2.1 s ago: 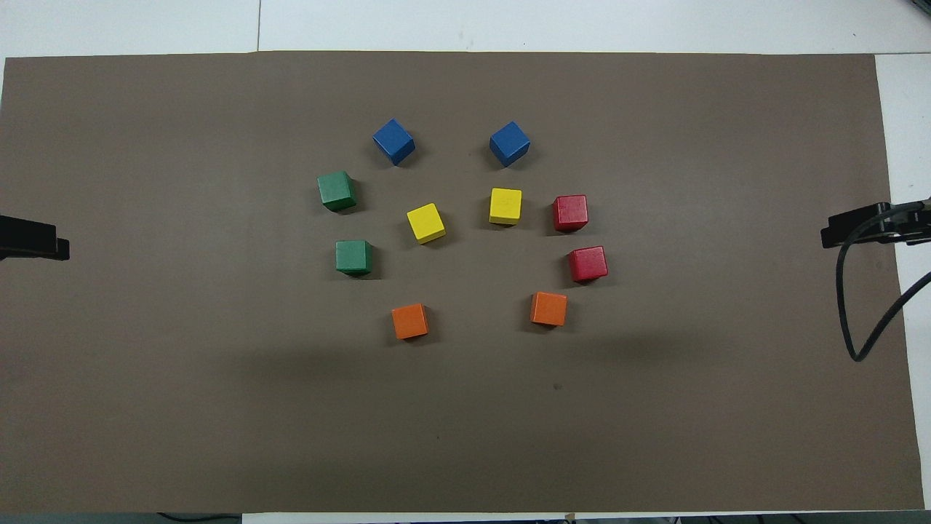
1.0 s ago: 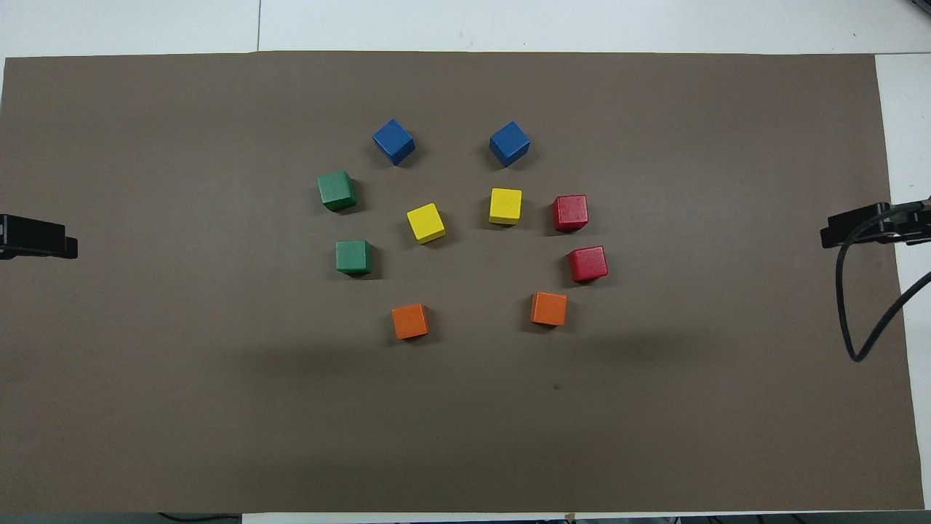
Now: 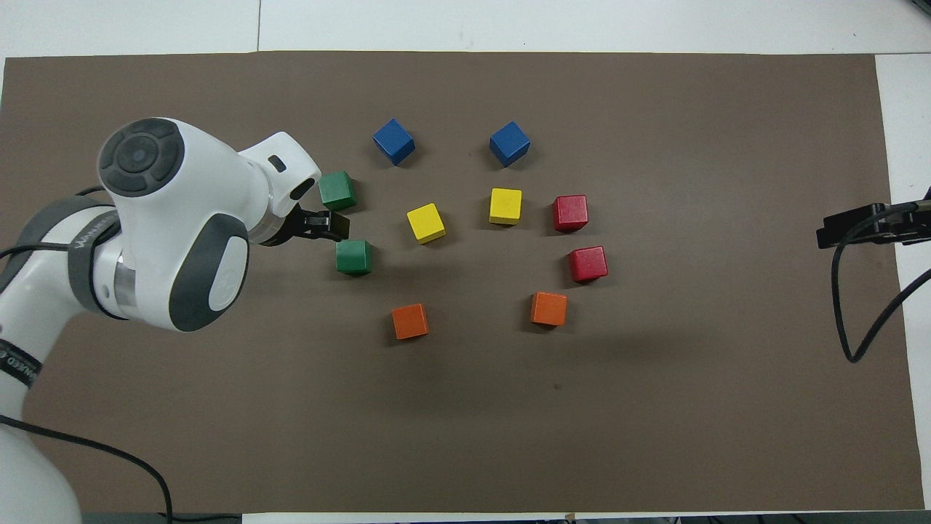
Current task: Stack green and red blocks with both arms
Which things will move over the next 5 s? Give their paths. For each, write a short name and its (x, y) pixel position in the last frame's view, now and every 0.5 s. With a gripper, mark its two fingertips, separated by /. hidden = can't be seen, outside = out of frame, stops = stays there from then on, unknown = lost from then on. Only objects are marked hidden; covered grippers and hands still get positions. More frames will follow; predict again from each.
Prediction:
green block: (352, 258) (352, 258) (352, 258) (352, 259) (298, 248) (216, 231) (134, 240) (112, 257) (126, 263) (135, 263) (137, 263)
red block: (588, 263) (588, 263) (588, 263) (588, 263) (588, 263) (588, 263) (586, 264) (643, 237) (738, 209) (764, 218) (762, 224)
robot's left gripper: (336, 231)/(279, 229) (369, 240)/(318, 235) (374, 243)/(324, 239) (372, 250)/(328, 246) (362, 251)/(333, 249) (251, 213)/(218, 216) (129, 234)/(97, 234) (128, 251)/(97, 250) (139, 255)/(110, 254) (148, 256)/(119, 255) (152, 255)/(110, 254)
robot's right gripper: (903, 235)/(824, 239) (860, 236)/(784, 240) (707, 227)/(643, 227) (649, 226)/(594, 229) (626, 235)/(573, 239) (620, 253)/(569, 257) (605, 263)/(563, 268) (632, 243)/(601, 246) (776, 210)/(744, 215) (777, 218)/(747, 224) (780, 224)/(750, 230)

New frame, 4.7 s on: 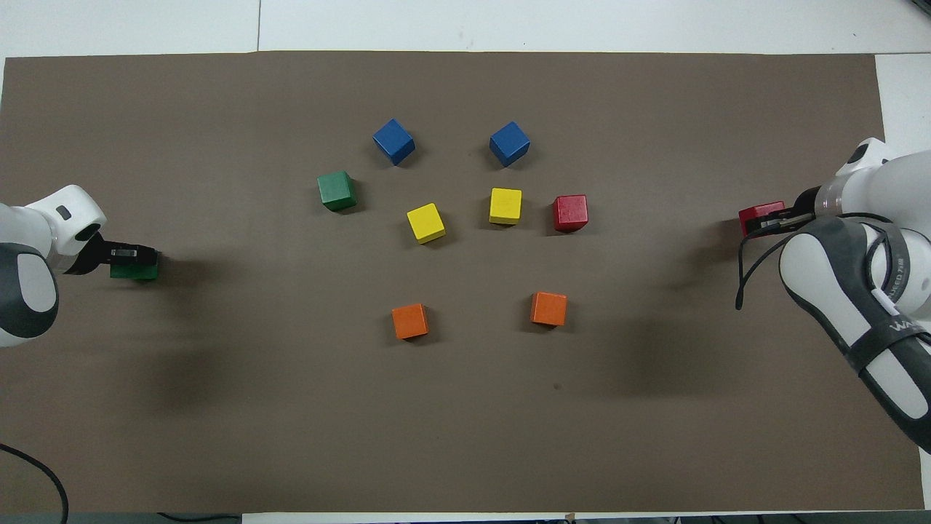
green block: (336, 191) (336, 191) (336, 191) (336, 191) (336, 191) (338, 191) (340, 191) (331, 186) (237, 185) (123, 214) (109, 251)
red block: (762, 221) (761, 226) (754, 231) (748, 234) (748, 234) (748, 234) (748, 234) hidden (748, 234) stops
robot's left gripper: (148, 256)/(119, 255) (150, 249)/(100, 247) (177, 187)/(120, 188) (307, 179)/(251, 181) (352, 178)/(302, 185) (361, 186)/(312, 195) (357, 191)/(318, 201) (355, 190)/(327, 198) (250, 182)/(217, 187) (137, 227)/(103, 227) (123, 259)/(92, 259)
robot's right gripper: (779, 220)/(749, 226) (778, 226)/(749, 231) (770, 230)/(741, 235) (765, 232)/(736, 237) (769, 231)/(730, 239) (796, 223)/(744, 233) (777, 190)/(712, 192) (628, 201)/(566, 194) (607, 189)/(550, 178) (604, 189)/(549, 180) (603, 197)/(551, 193)

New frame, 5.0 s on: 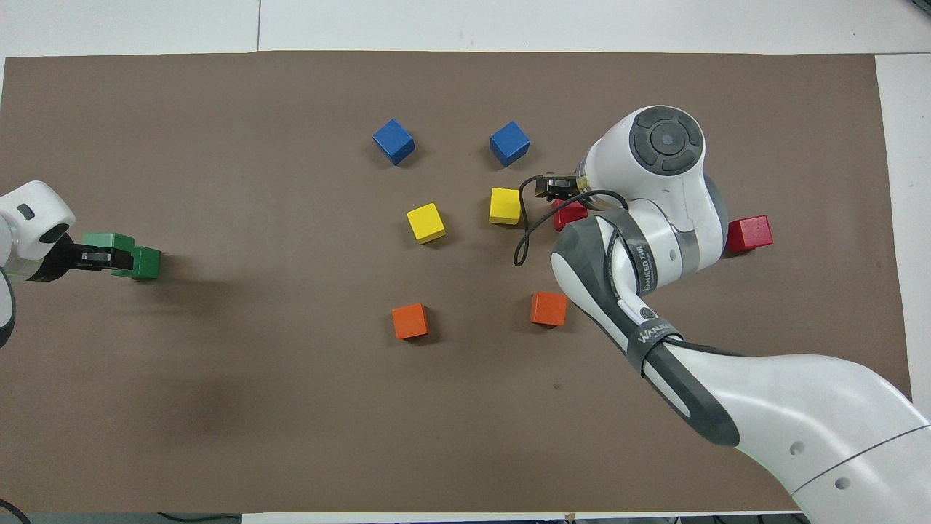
red block: (570, 213) (571, 212) (607, 205) (680, 201) (795, 222) (799, 227) (786, 226) (777, 225) stops
robot's left gripper: (124, 260)/(92, 260) (131, 262)/(100, 261) (134, 264)/(103, 263) (131, 266)/(98, 263) (136, 267)/(82, 262) (83, 242)/(22, 234) (48, 238)/outside (50, 231)/outside (56, 250)/outside (60, 252)/outside (63, 252)/outside
robot's right gripper: (603, 198)/(551, 193) (599, 205)/(549, 202) (590, 210)/(556, 209) (696, 193)/(660, 195) (837, 221)/(800, 228) (811, 222)/(777, 230) (799, 220)/(766, 227) (792, 218)/(760, 224) stops

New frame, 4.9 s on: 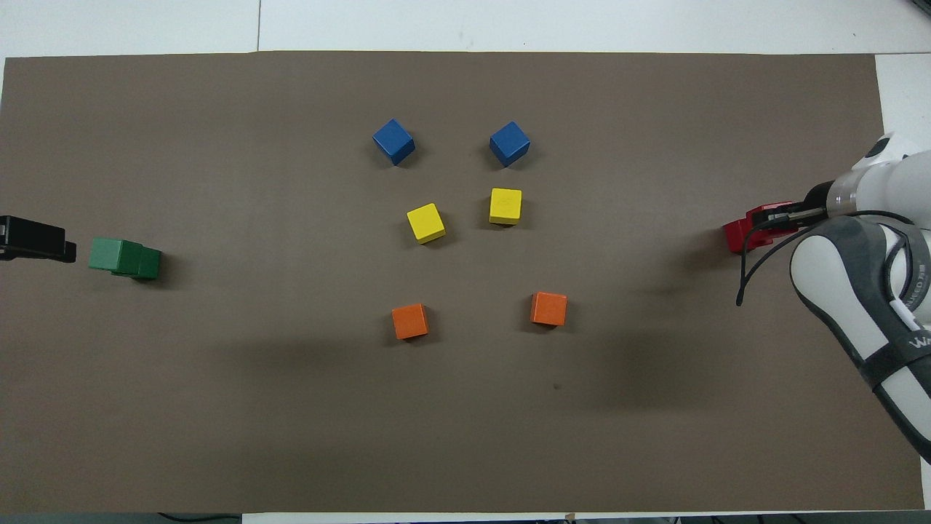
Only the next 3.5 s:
robot's right gripper: (787, 217)/(756, 221) (783, 219)/(752, 223) (779, 222)/(748, 226) (792, 220)/(742, 226) (819, 217)/(761, 224) (879, 245)/(803, 255) (881, 226)/(803, 236) (870, 223)/(793, 233)

